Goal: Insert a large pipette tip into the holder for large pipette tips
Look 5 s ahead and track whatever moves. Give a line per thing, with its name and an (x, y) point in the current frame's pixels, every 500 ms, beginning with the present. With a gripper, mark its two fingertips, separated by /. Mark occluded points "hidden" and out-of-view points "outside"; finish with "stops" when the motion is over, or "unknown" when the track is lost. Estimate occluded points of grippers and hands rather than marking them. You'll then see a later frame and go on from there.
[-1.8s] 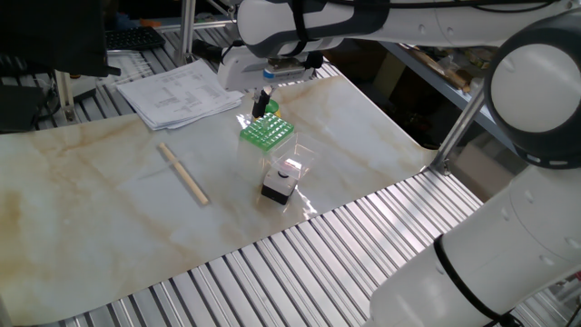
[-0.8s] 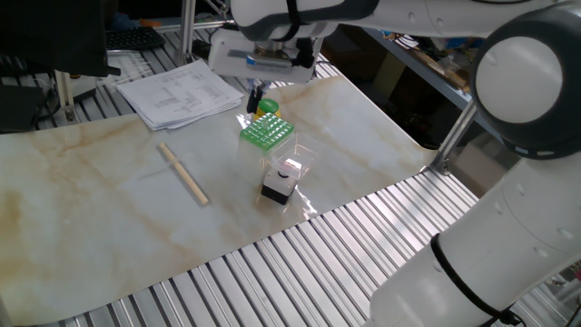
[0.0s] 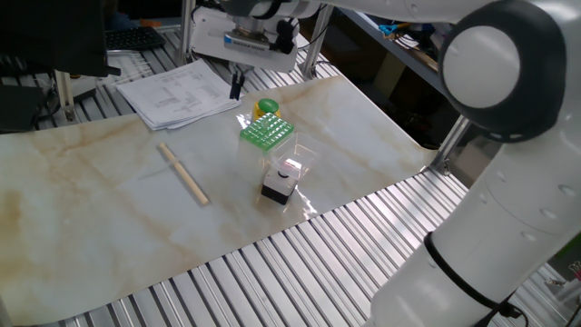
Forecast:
gripper: (235, 98)/(235, 98) (233, 97)/(233, 97) (232, 96)/(232, 96) (232, 96)/(232, 96) (228, 97)/(228, 97) (216, 103)/(216, 103) (210, 119)/(210, 119) (204, 126)/(204, 126) (197, 137)/(197, 137) (196, 140)/(196, 140) (193, 140)/(193, 140)

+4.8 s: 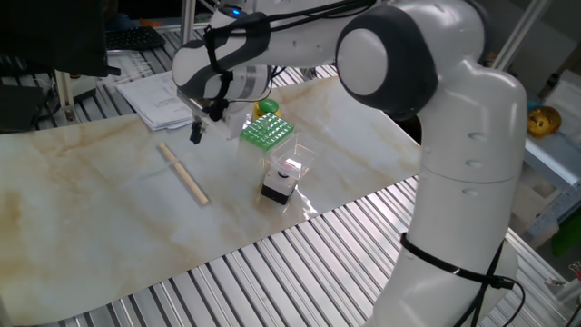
gripper: (194, 141)/(194, 141) (191, 139)/(191, 139) (189, 140)/(189, 140) (189, 139)/(189, 139) (190, 140)/(190, 140) (191, 140)/(191, 140) (191, 140)/(191, 140) (191, 140)/(191, 140) (201, 154)/(182, 133) (202, 161)/(183, 140) (200, 164)/(181, 143)

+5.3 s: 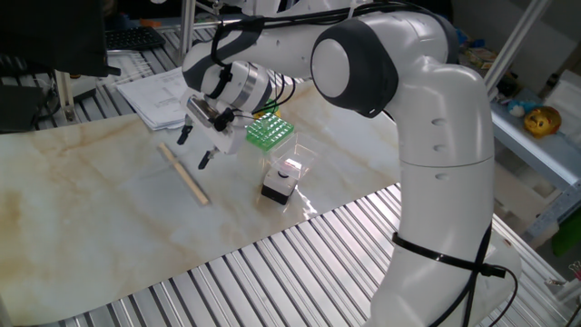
large clear pipette tip: (169, 167) (169, 167) (169, 167) (169, 167) (169, 167) (169, 167) (169, 167) (169, 166) (168, 162) (167, 153) (170, 137)
gripper: (199, 167)/(180, 146) (199, 169)/(181, 148) (199, 169)/(180, 148) (199, 170)/(180, 149) (200, 171)/(181, 150) (200, 171)/(181, 150) (200, 171)/(181, 150) (200, 171)/(181, 150) (191, 160)/(189, 158) (190, 147)/(188, 145) (193, 131)/(191, 129)

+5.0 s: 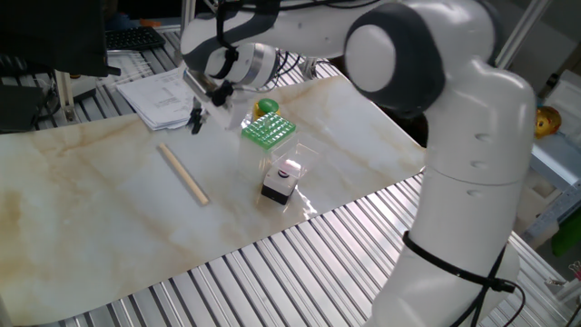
large clear pipette tip: (170, 137) (175, 130) (182, 125) (185, 124) (195, 116) (203, 115) (207, 114) stops
gripper: (193, 131)/(191, 128) (200, 121)/(198, 119) (205, 116)/(202, 114) (209, 114)/(207, 112) (220, 105)/(217, 103) (225, 102)/(223, 100) (230, 100)/(228, 98) stops

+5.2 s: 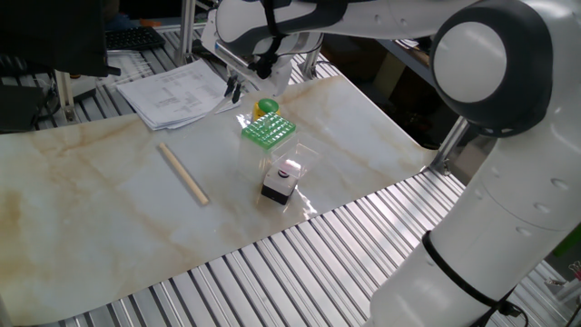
large clear pipette tip: (210, 114) (211, 114) (215, 107) (221, 96) (237, 90) (249, 85) (257, 83) (268, 80) (275, 83) (281, 87) (280, 92)
gripper: (232, 99)/(230, 98) (234, 99)/(231, 97) (237, 93)/(234, 91) (244, 82)/(241, 80) (260, 74)/(257, 72) (274, 68)/(272, 66) (279, 65)/(276, 64) (288, 62)/(286, 60) (296, 65)/(293, 64) (300, 66)/(297, 65) (301, 66)/(298, 64)

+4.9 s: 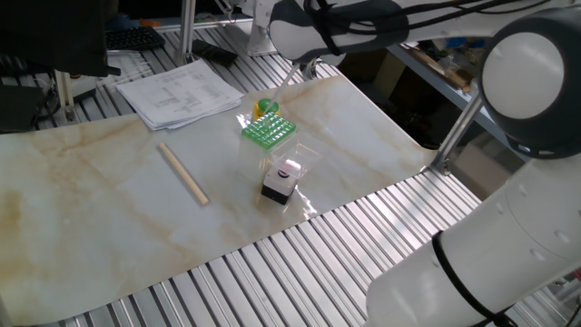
large clear pipette tip: (281, 91) (280, 94) (279, 100) (275, 106) (272, 112) (268, 120) (266, 123) stops
gripper: (300, 66)/(298, 65) (301, 66)/(299, 64) (302, 69)/(300, 67) (301, 72)/(298, 71) (300, 76)/(298, 75) (299, 81)/(296, 80) (298, 83)/(296, 82) (298, 84)/(296, 83) (300, 79)/(297, 78) stops

